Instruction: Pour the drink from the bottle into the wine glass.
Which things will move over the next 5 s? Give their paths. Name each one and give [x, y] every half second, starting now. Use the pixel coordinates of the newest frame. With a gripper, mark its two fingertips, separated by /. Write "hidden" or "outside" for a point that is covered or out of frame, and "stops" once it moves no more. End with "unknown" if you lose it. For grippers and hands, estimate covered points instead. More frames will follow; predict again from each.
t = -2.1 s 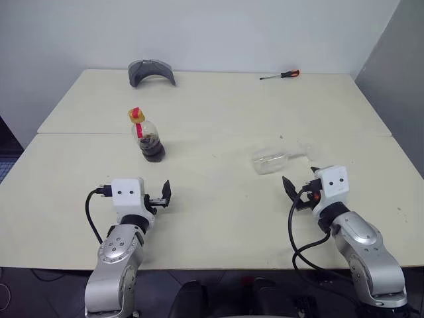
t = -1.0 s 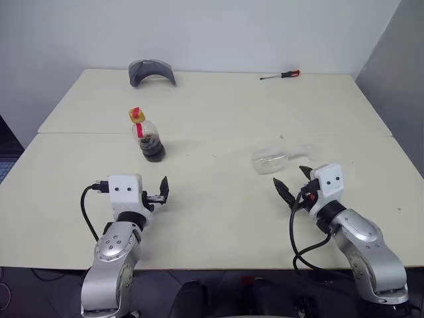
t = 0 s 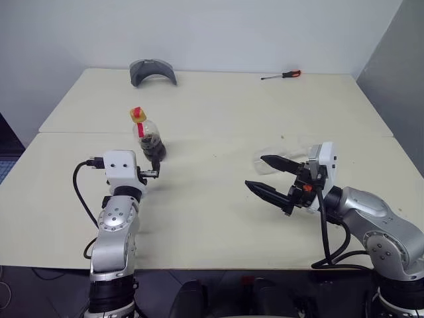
plastic bottle of dark drink: [147, 138] [147, 138] [147, 138] [148, 137] [160, 133] [192, 131] [220, 130] [231, 134] [230, 152] [229, 170] [226, 168]
yellow bottle cap with red tape: [136, 115] [136, 115] [136, 115] [138, 114] [152, 109] [190, 104] [224, 100] [237, 105] [234, 121] [231, 137] [228, 136]
left gripper: [119, 155]/[156, 154] [125, 143]/[160, 143] [129, 135]/[163, 134] [137, 130]/[168, 130] [150, 125]/[171, 126] [189, 121]/[207, 127] [224, 119]/[238, 130] [238, 124]/[249, 136] [241, 143]/[250, 157] [245, 162]/[250, 178] [241, 159]/[247, 175]
right gripper: [244, 181]/[260, 157] [246, 181]/[262, 158] [248, 183]/[264, 162] [247, 185]/[264, 164] [248, 177]/[265, 155] [243, 139]/[264, 118] [225, 114]/[246, 97] [215, 107]/[233, 93] [215, 122]/[224, 109] [215, 138]/[215, 125] [214, 138]/[219, 121]

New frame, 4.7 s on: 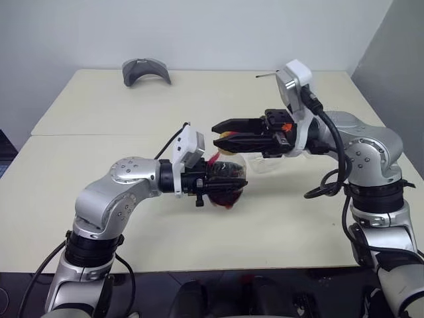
plastic bottle of dark drink: [227, 174] [226, 164] [227, 156] [226, 158] [224, 162] [228, 166] [221, 155] [217, 146] [217, 145] [217, 144] [218, 140]
yellow bottle cap with red tape: [228, 140] [228, 133] [231, 127] [229, 128] [227, 130] [225, 133] [217, 125] [214, 115] [221, 113] [226, 111] [223, 107]
left gripper: [244, 166]/[248, 182] [239, 155]/[246, 169] [238, 146]/[246, 159] [238, 150]/[245, 164] [238, 155]/[243, 170] [243, 159]/[249, 174] [232, 146]/[240, 160] [226, 136]/[236, 148] [225, 136]/[235, 148] [225, 136]/[235, 148] [225, 132]/[234, 143]
right gripper: [213, 142]/[211, 129] [214, 136]/[224, 116] [213, 133]/[231, 108] [210, 135]/[221, 115] [207, 137]/[210, 122] [205, 143]/[206, 120] [210, 133]/[220, 105] [206, 120]/[225, 93] [214, 118]/[233, 91] [237, 125]/[254, 99] [242, 129]/[259, 105]

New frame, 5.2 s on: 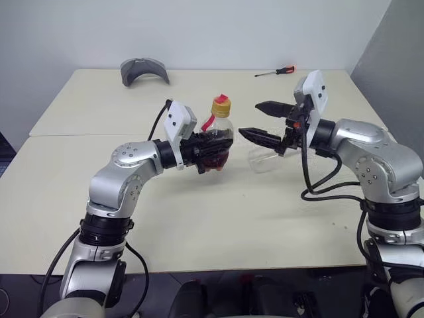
plastic bottle of dark drink: [217, 138] [221, 142] [223, 138] [221, 140] [222, 140] [222, 138] [224, 137] [224, 138] [226, 156] [222, 163] [219, 165]
yellow bottle cap with red tape: [221, 105] [225, 109] [227, 104] [225, 106] [226, 106] [227, 104] [228, 102] [230, 103] [202, 87] [233, 121] [281, 173]
left gripper: [224, 130]/[234, 141] [229, 133]/[237, 145] [231, 130]/[239, 141] [229, 131]/[238, 142] [230, 130]/[239, 141] [231, 129]/[240, 141] [232, 128]/[241, 139] [234, 128]/[242, 140] [240, 148]/[246, 162] [235, 154]/[243, 167] [229, 154]/[238, 165]
right gripper: [238, 129]/[255, 106] [216, 108]/[235, 87] [215, 107]/[235, 88] [236, 117]/[254, 97] [228, 112]/[244, 96] [218, 105]/[234, 92] [216, 105]/[232, 92] [218, 103]/[230, 94] [192, 95]/[198, 78] [223, 128]/[229, 113] [272, 173]/[283, 168]

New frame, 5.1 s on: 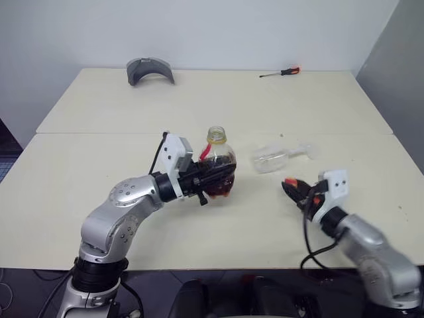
plastic bottle of dark drink: [218, 165] [224, 160] [201, 149] [158, 133] [141, 134] [142, 138] [143, 141] stops
yellow bottle cap with red tape: [290, 184] [301, 186] [299, 185] hidden hidden hidden hidden hidden [299, 185] stops
left gripper: [227, 154]/[237, 165] [233, 151]/[242, 162] [205, 140]/[218, 149] [152, 125]/[170, 129] [129, 126]/[150, 129] [126, 132]/[154, 135] [123, 137]/[158, 142] [162, 159]/[190, 173] [215, 174]/[231, 204] [226, 174]/[240, 204] [225, 171]/[239, 200]
right gripper: [282, 182]/[293, 179] [290, 184]/[311, 182] [267, 176]/[295, 164] [237, 167]/[256, 143] [216, 174]/[234, 149] [215, 172]/[232, 147] [213, 171]/[231, 146] [238, 173]/[257, 147] [287, 165]/[306, 140] [301, 166]/[310, 139] [296, 162]/[302, 136]

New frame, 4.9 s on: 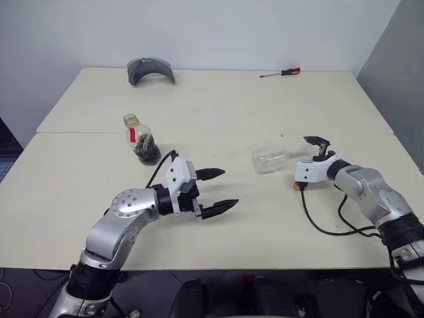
plastic bottle of dark drink: [143, 141] [142, 141] [138, 143] [130, 145] [139, 143] stops
yellow bottle cap with red tape: [299, 185] [299, 185] [297, 185] [290, 183] [295, 185] stops
clear wine glass: [280, 158] [279, 158] [273, 155] [246, 144] [217, 139] [207, 140] [206, 141] stops
left gripper: [225, 172]/[239, 200] [224, 168]/[238, 197] [220, 163]/[236, 189] [203, 175]/[223, 195] [160, 189]/[189, 201] [141, 192]/[174, 200] [143, 184]/[175, 193] [148, 179]/[180, 189] [151, 176]/[181, 185] [155, 172]/[184, 182] [154, 170]/[184, 179]
right gripper: [297, 163]/[303, 137] [291, 159]/[295, 136] [285, 150]/[287, 141] [255, 145]/[259, 137] [218, 153]/[225, 148] [203, 157]/[212, 154] [203, 158]/[212, 155] [200, 168]/[224, 157] [203, 176]/[228, 164] [215, 184]/[235, 170] [226, 189]/[245, 173]

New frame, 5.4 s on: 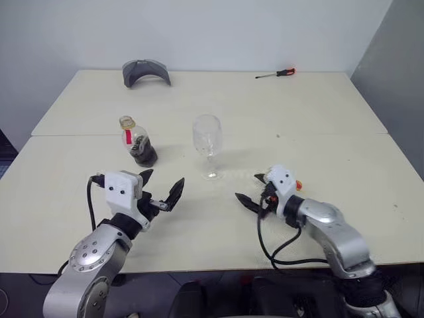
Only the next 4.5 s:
left gripper: [153, 169]/[184, 177] [133, 172]/[167, 175] [118, 167]/[153, 168] [112, 157]/[148, 159] [112, 146]/[147, 148] [113, 143]/[149, 145] [121, 142]/[157, 146] [126, 136]/[160, 141] [129, 131]/[160, 135] [136, 130]/[159, 133]
right gripper: [235, 193]/[254, 175] [248, 201]/[266, 179] [248, 208]/[264, 182] [250, 205]/[267, 178] [250, 201]/[268, 175] [247, 197]/[265, 171] [244, 192]/[262, 166] stops

